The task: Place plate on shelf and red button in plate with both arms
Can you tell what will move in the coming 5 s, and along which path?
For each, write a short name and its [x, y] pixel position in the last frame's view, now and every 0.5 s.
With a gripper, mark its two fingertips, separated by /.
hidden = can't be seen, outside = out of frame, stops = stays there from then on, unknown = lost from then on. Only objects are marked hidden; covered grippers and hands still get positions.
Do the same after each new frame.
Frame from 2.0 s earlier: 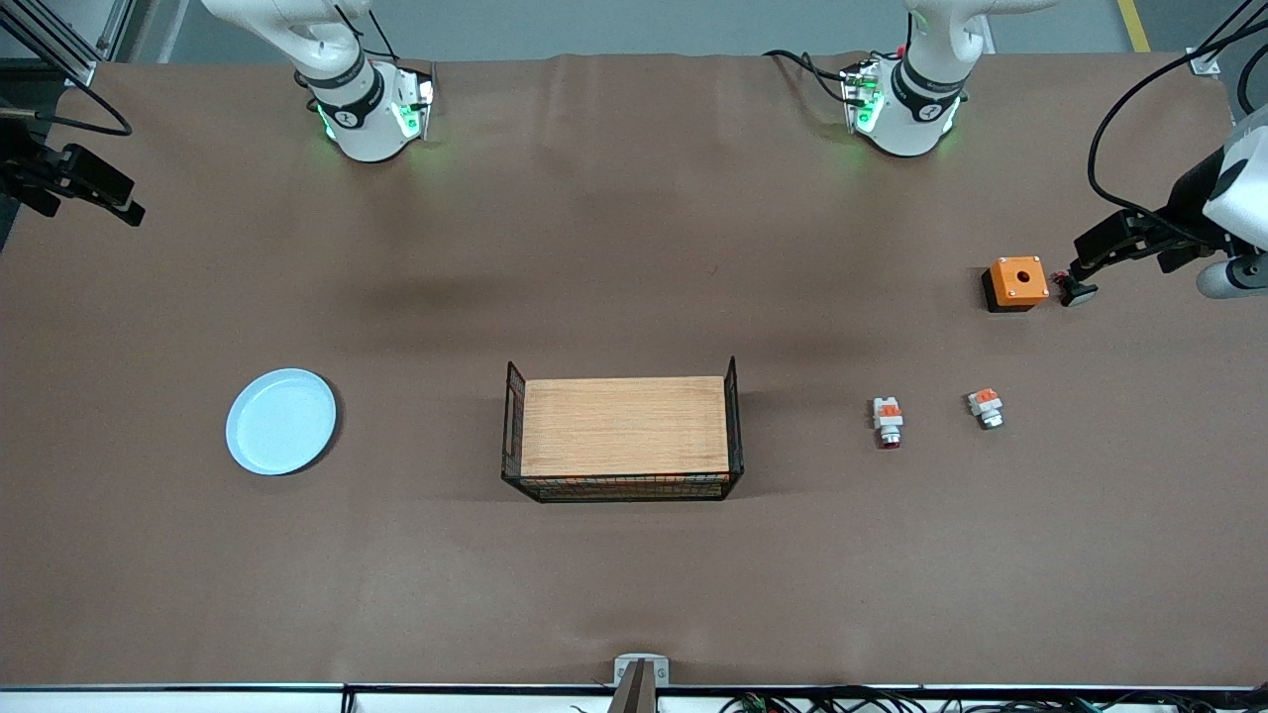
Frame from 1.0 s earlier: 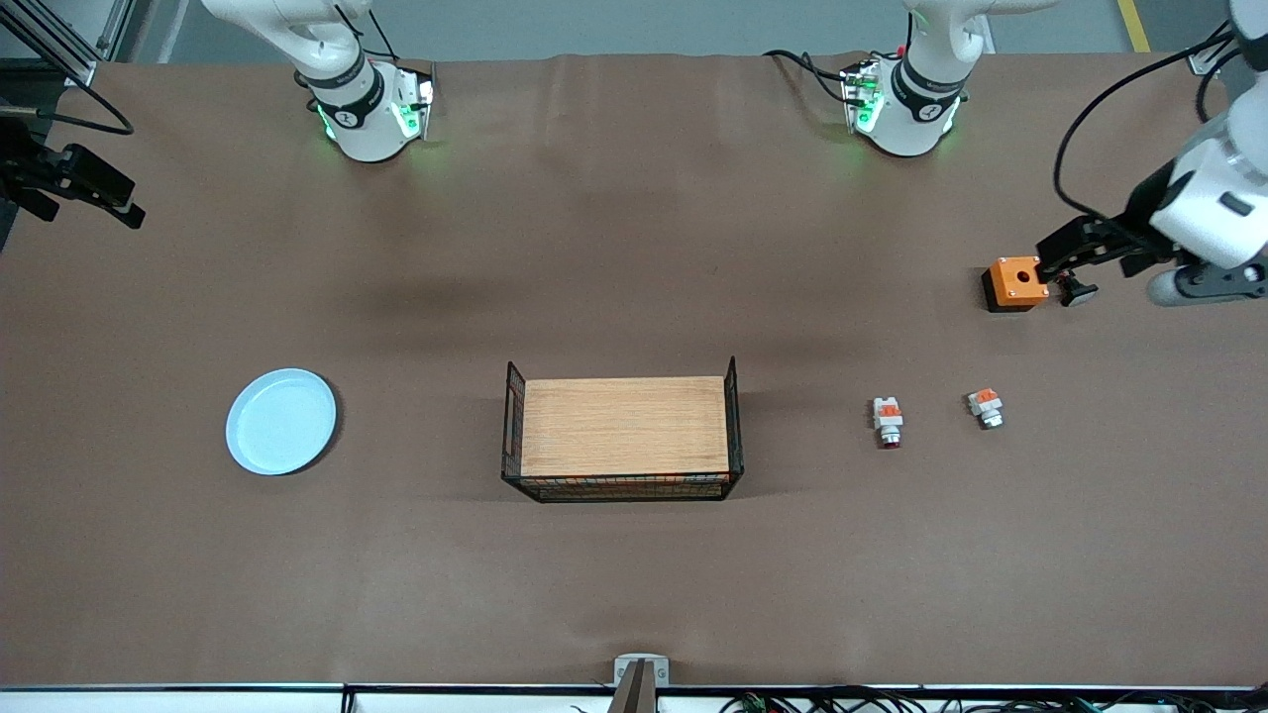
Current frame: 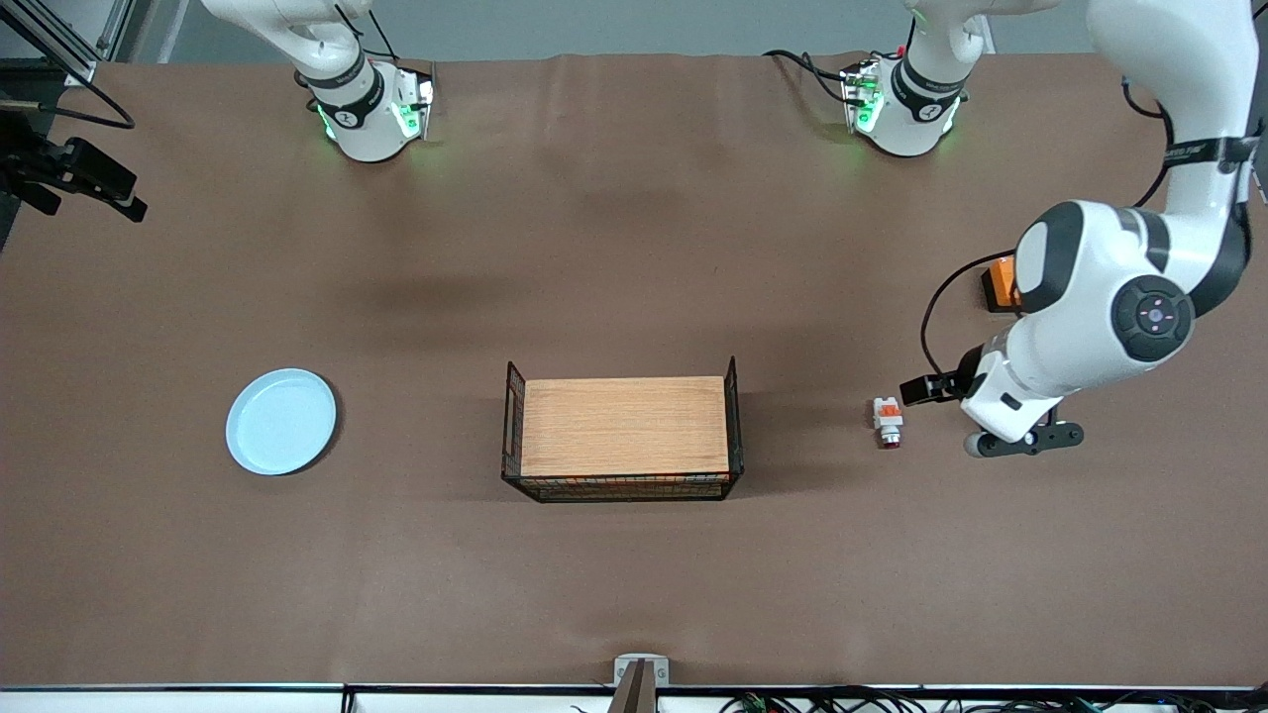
red push button: [888, 422] [888, 422] [888, 422] [888, 422] [886, 422] [895, 429] [923, 430] [952, 421] [944, 408] stops
robot's left gripper: [910, 400]/[969, 392] [885, 418]/[939, 412] [868, 424]/[919, 420] [861, 423]/[909, 420] [869, 423]/[896, 421] [877, 431]/[900, 430] [906, 431]/[931, 428] [937, 422]/[964, 417] [929, 411]/[957, 403] [916, 408]/[943, 398] [916, 407]/[942, 397]

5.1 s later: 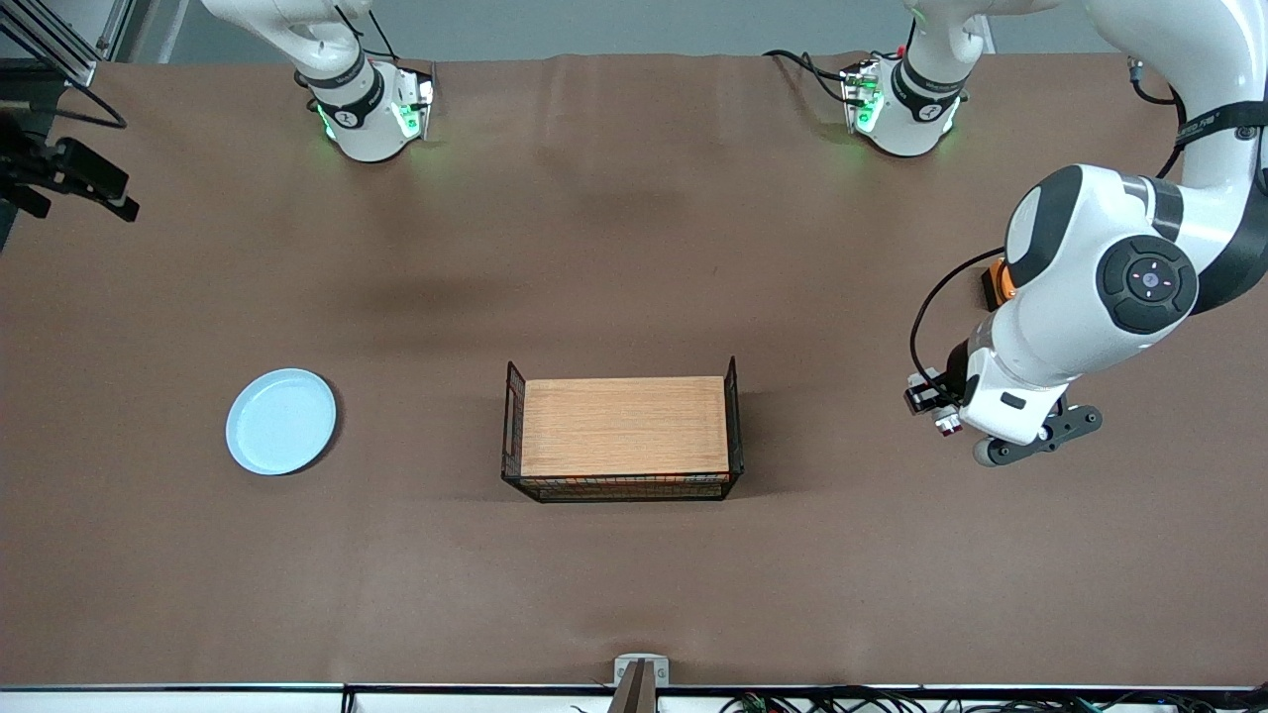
robot's right gripper: [51, 212]/[133, 215] [100, 300]/[173, 306] [137, 367]/[201, 375] [182, 393]/[237, 400] [199, 411]/[249, 414] [214, 406]/[260, 411] [232, 410]/[251, 412] [237, 414]/[240, 414] [236, 415]/[238, 415] [222, 414]/[223, 414] [201, 389]/[203, 389]

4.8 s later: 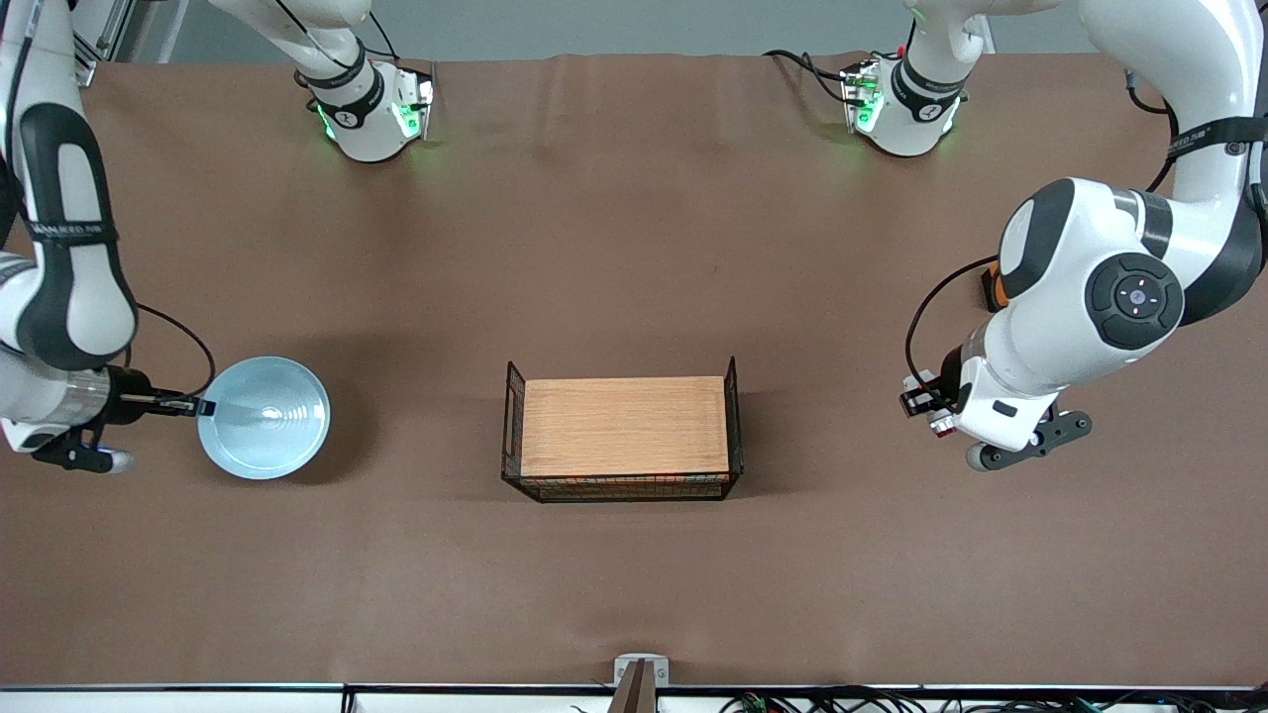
light blue plate: [263, 418] [282, 376] [357, 347] [482, 335] [563, 355] [589, 385] [606, 406] [620, 414] stops
red push button: [929, 406] [929, 406] [928, 406] [927, 406] [927, 406] [927, 406] [927, 406] [927, 406] [927, 406] [926, 406] [885, 397]
robot's left gripper: [911, 409]/[937, 399] [910, 409]/[937, 399] [909, 409]/[935, 399] [909, 409]/[935, 399] [909, 409]/[935, 399] [908, 410]/[934, 400] [908, 410]/[934, 400] [908, 410]/[934, 400] [908, 410]/[934, 400] [907, 410]/[933, 400] [862, 403]/[887, 390]
robot's right gripper: [207, 407]/[209, 407] [216, 347]/[218, 348] [301, 290]/[302, 292] [472, 256]/[472, 258] [563, 283]/[564, 285] [591, 319]/[591, 321] [612, 342]/[611, 344] [627, 353]/[627, 355] [626, 354]/[625, 360] [626, 337]/[619, 384] [603, 328]/[602, 387]

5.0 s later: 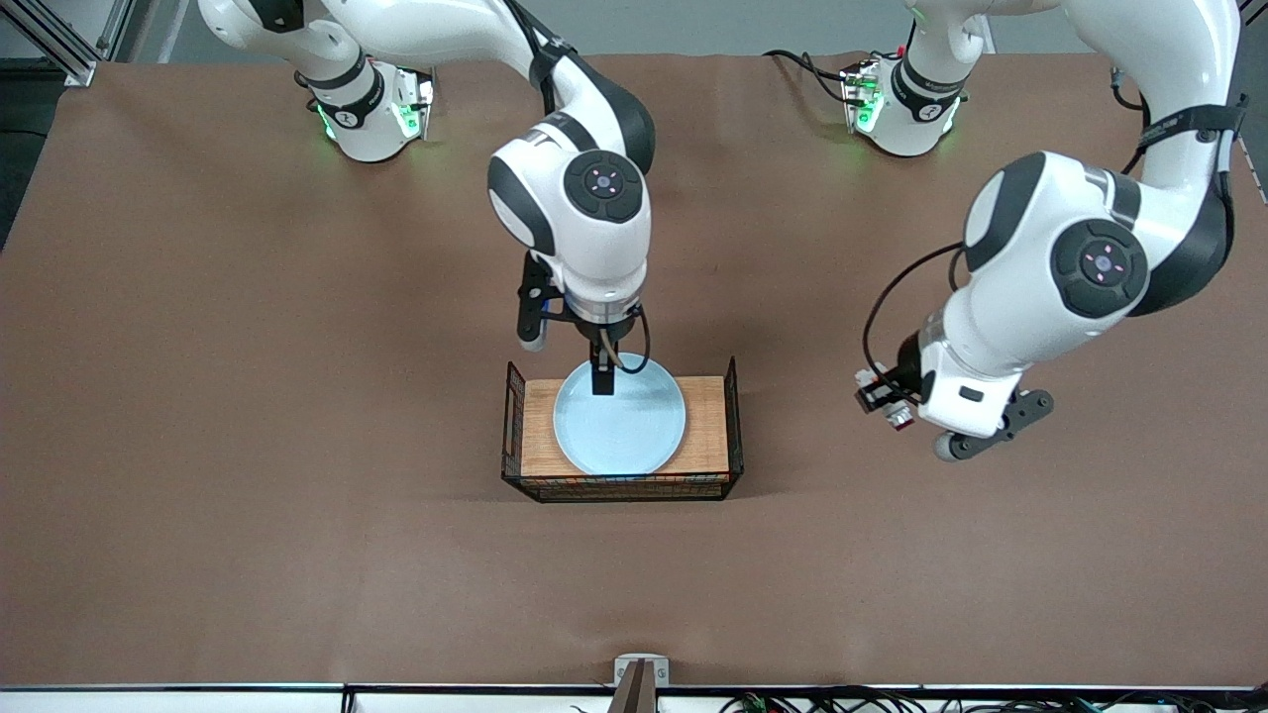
red push button: [888, 398] [810, 372] [743, 378] [680, 383] [644, 393] [634, 407] [631, 415] stops
robot's left gripper: [864, 403]/[889, 390] [792, 381]/[814, 363] [722, 390]/[731, 363] [665, 398]/[669, 371] [628, 407]/[633, 383] [619, 423]/[623, 400] [618, 433]/[623, 409] [613, 442]/[621, 398] [641, 456]/[646, 398] [697, 436]/[719, 376] [758, 409]/[807, 370]
robot's right gripper: [605, 329]/[603, 387] [495, 312]/[520, 374] [311, 316]/[364, 364] [167, 324]/[232, 351] [107, 331]/[180, 347] [105, 335]/[177, 348] [86, 335]/[160, 342] [80, 334]/[157, 341] [51, 284]/[133, 293] [22, 238]/[108, 247] [34, 227]/[115, 234]

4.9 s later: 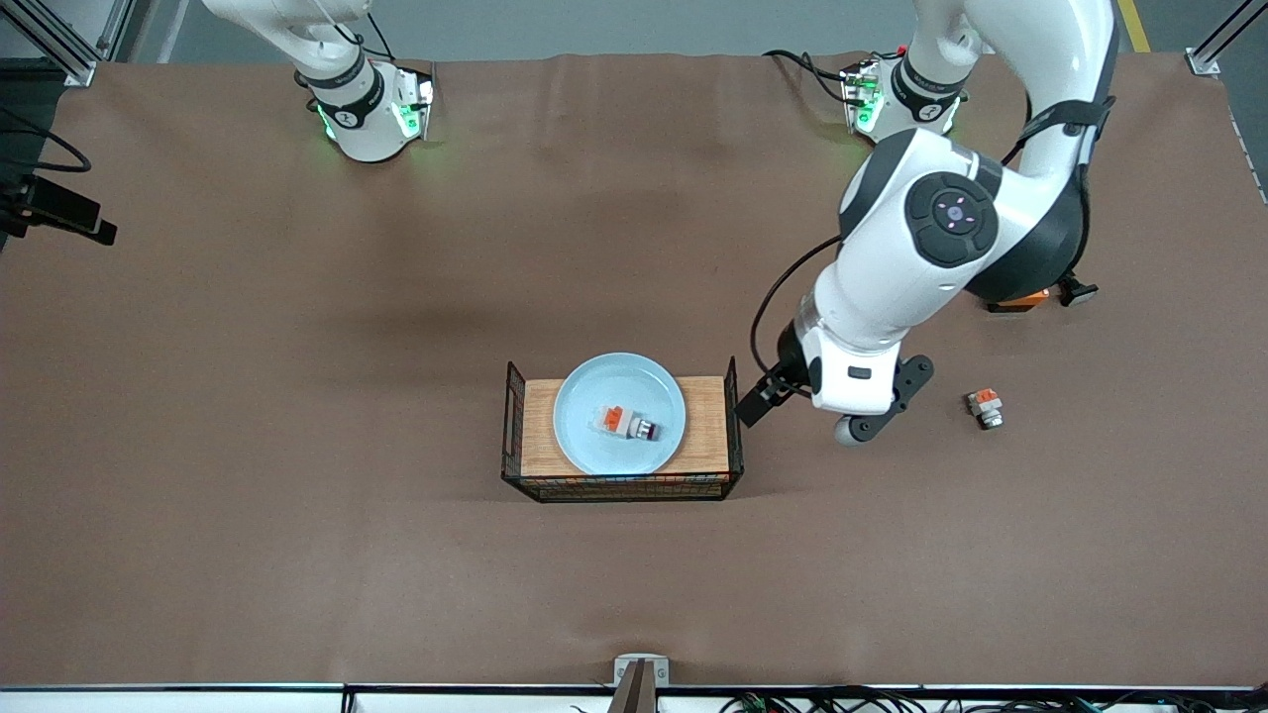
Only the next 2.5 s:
robot's left gripper: [747, 415]/[794, 373] [822, 398]/[878, 370] [968, 360]/[1033, 348] [1021, 327]/[1090, 319] [1042, 317]/[1119, 310] [1033, 323]/[1113, 318]
robot's right gripper: [30, 228]/[112, 236] [49, 206]/[129, 211] [42, 205]/[121, 211] [43, 205]/[122, 210] stops

